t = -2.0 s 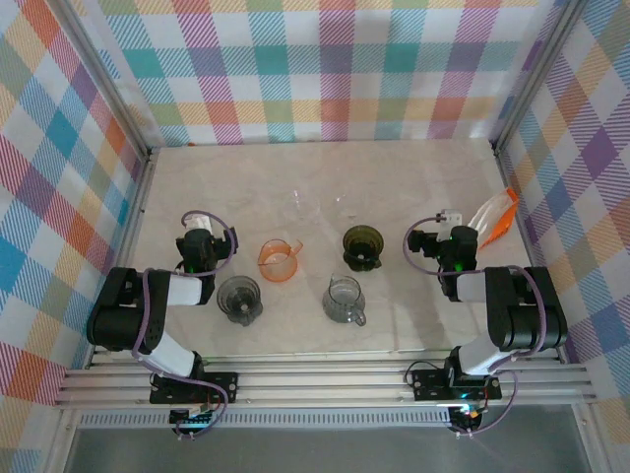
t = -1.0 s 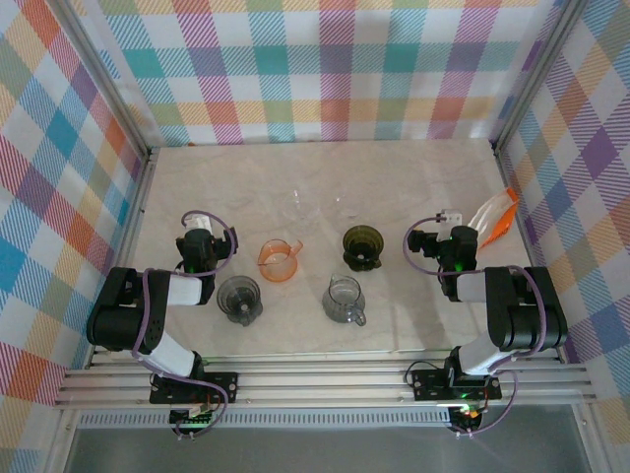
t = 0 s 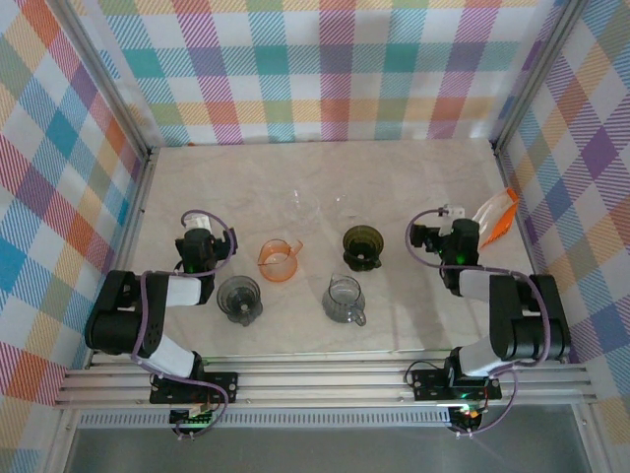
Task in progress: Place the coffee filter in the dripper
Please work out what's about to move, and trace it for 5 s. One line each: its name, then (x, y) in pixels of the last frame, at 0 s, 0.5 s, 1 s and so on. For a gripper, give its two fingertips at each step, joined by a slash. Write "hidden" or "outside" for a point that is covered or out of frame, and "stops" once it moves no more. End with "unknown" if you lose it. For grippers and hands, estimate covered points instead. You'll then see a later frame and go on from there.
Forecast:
robot's left gripper: (192, 237)/(225, 230) (173, 220)/(203, 201) (193, 234)/(213, 207) (248, 269)/(276, 253) (256, 283)/(276, 271) (252, 289)/(273, 277) (210, 289)/(237, 272) (178, 287)/(207, 262) (181, 290)/(208, 265) stops
robot's right gripper: (418, 224)/(451, 225) (434, 196)/(468, 208) (405, 215)/(433, 228) (348, 284)/(375, 279) (331, 290)/(350, 282) (313, 286)/(331, 278) (292, 283)/(314, 270) (249, 333)/(274, 314) (234, 329)/(259, 312) (241, 318)/(251, 310) (247, 315)/(251, 312)

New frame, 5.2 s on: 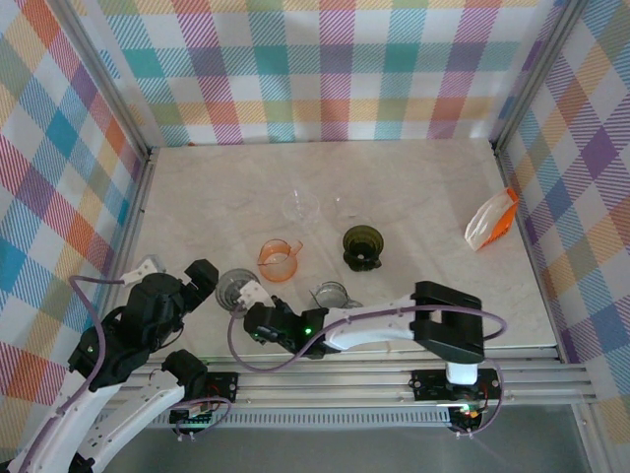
grey transparent dripper: (238, 292) (296, 265) (330, 275) (329, 275) (327, 276) (329, 280) stops
robot's left gripper: (183, 292)/(210, 267) (221, 268)/(246, 249) (259, 268)/(287, 251) (252, 269)/(280, 252) (251, 270)/(280, 253) (251, 270)/(280, 253) (251, 271)/(279, 254) (256, 275)/(279, 263) (275, 285)/(296, 278) (282, 283)/(303, 277) (255, 278)/(289, 266)
robot's right gripper: (250, 310)/(253, 307) (306, 286)/(310, 283) (342, 296)/(345, 293) (342, 301)/(346, 299) (342, 301)/(345, 298) (342, 299)/(346, 296) (334, 308)/(353, 292) (343, 294)/(371, 278) (374, 265)/(403, 261) (379, 269)/(408, 266) (390, 261)/(419, 261)

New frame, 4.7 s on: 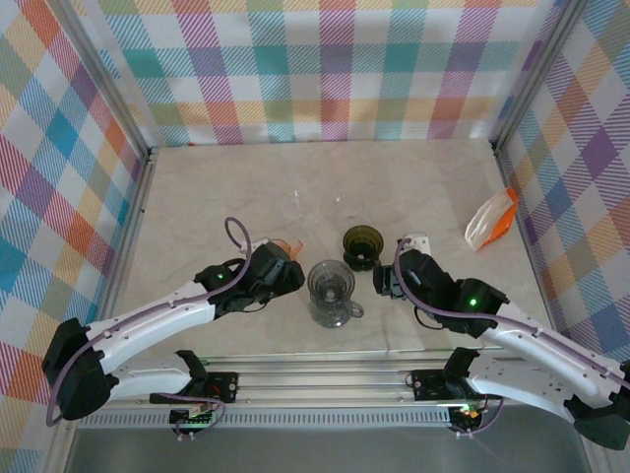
orange and white filter pack: (492, 219) (492, 219) (492, 219) (492, 219) (492, 219) (490, 221) (463, 212) (436, 202) (408, 193) stops
robot's left gripper: (271, 283)/(297, 274) (249, 272)/(282, 261) (242, 277)/(277, 268) (247, 279)/(282, 272) (254, 281)/(289, 276) (257, 279)/(292, 274) (259, 280)/(294, 275) (260, 279)/(295, 274) (265, 280)/(299, 275) stops
robot's right gripper: (381, 269)/(410, 266) (410, 240)/(438, 247) (467, 222)/(486, 235) (493, 225)/(509, 235) (491, 219)/(504, 226) (495, 222)/(503, 226) (494, 221)/(495, 221) (447, 196)/(447, 196) (425, 193)/(425, 192) (420, 194)/(434, 192) (411, 186)/(420, 186)

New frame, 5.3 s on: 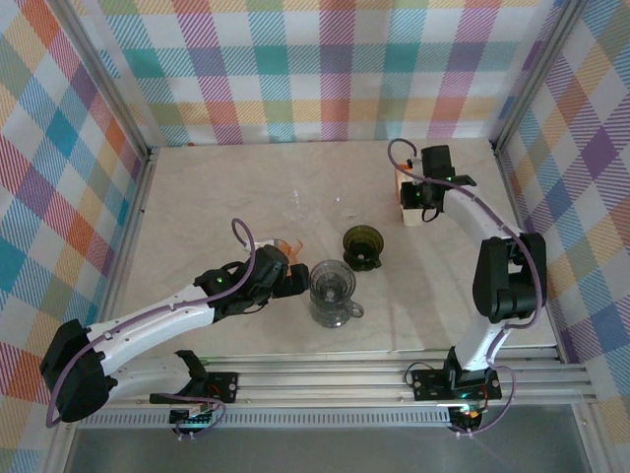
robot's right gripper: (405, 197)/(409, 197) (404, 195)/(409, 195) (404, 197)/(410, 197) (407, 198)/(407, 198) (411, 186)/(411, 186) (411, 189)/(411, 189) (402, 200)/(414, 199) (407, 183)/(416, 183) (400, 184)/(406, 184) stops

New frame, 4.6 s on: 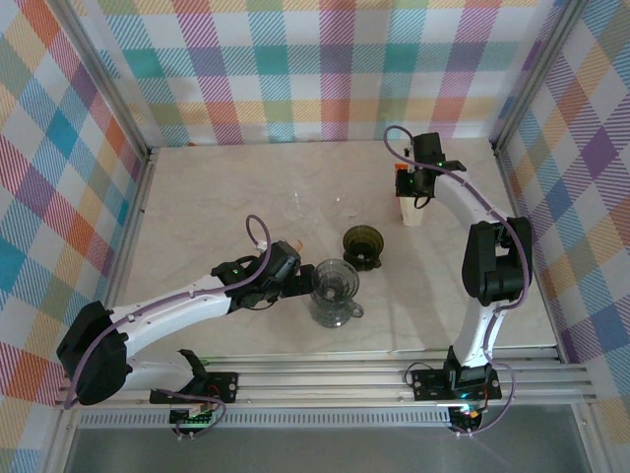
white paper coffee filter: hidden hidden hidden (407, 183) (378, 212) (342, 275) (334, 282) stops
robot's left gripper: (276, 283)/(310, 278) (276, 283)/(310, 278) (276, 283)/(310, 278) (272, 279)/(306, 273) (252, 272)/(286, 264) (239, 273)/(273, 264) (238, 275)/(272, 267) (276, 271)/(307, 268) (300, 270)/(323, 271) (303, 276)/(321, 277) (302, 278)/(319, 278)
robot's right gripper: (403, 187)/(405, 187) (403, 186)/(404, 186) (410, 173)/(410, 173) (421, 166)/(422, 166) (389, 205)/(390, 205) (351, 259)/(351, 259) (344, 266)/(344, 266) (351, 266)/(351, 266) (349, 266)/(349, 266) (342, 268)/(355, 266) (337, 271)/(350, 267)

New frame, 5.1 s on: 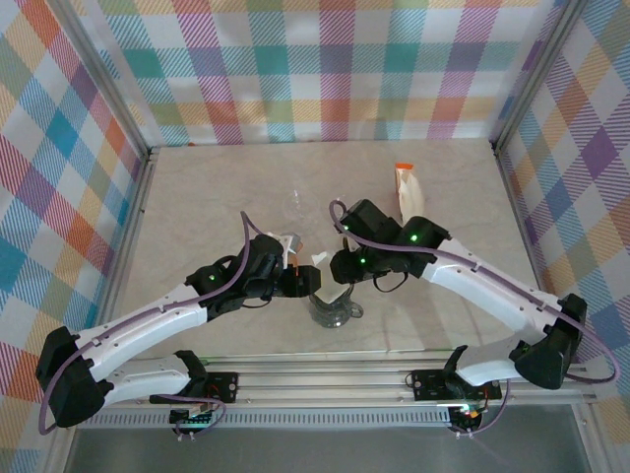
robot's right gripper: (337, 272)/(348, 269) (343, 275)/(343, 275) (344, 275)/(344, 275) (336, 274)/(356, 265) (327, 280)/(352, 269) (327, 284)/(352, 273) (329, 290)/(354, 279) (328, 290)/(353, 279) (331, 277)/(358, 267) (346, 280)/(372, 271) (337, 273)/(364, 263)

